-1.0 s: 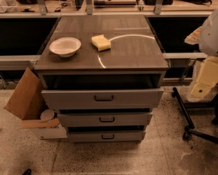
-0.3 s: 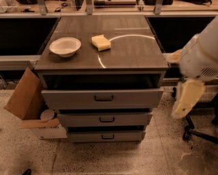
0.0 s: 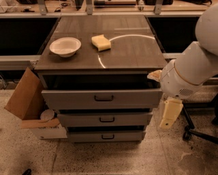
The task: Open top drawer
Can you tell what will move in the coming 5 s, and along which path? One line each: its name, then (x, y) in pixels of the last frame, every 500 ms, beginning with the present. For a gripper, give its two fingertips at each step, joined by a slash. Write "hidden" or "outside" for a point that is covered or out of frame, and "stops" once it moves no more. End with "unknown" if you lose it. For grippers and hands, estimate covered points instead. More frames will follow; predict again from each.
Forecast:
grey drawer with black handle: (103, 92) (103, 92) (103, 92) (103, 92) (103, 92) (103, 92) (103, 94) (102, 97) (102, 99) stops
robot gripper with yellow fingers: (163, 129)/(149, 76) (156, 128)/(144, 78) (141, 126)/(133, 83) (137, 122)/(133, 83) (132, 120)/(130, 84) (130, 116)/(129, 86) (128, 114)/(128, 90) (128, 108)/(128, 96) (129, 108)/(128, 100) (129, 109)/(128, 101) (128, 112)/(127, 99)

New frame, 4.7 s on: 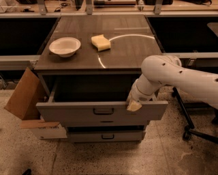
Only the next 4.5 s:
grey drawer with black handle: (102, 99) (102, 99) (102, 100) (102, 100) (102, 104) (103, 108) (103, 110) stops
robot gripper with yellow fingers: (128, 109)/(128, 102) (128, 114)/(127, 98) (130, 121)/(128, 93) (130, 129)/(127, 95) (129, 129)/(127, 106) (130, 128)/(128, 115) (133, 137)/(130, 112) (135, 144)/(130, 104) (143, 131)/(135, 89) (151, 118)/(140, 76)

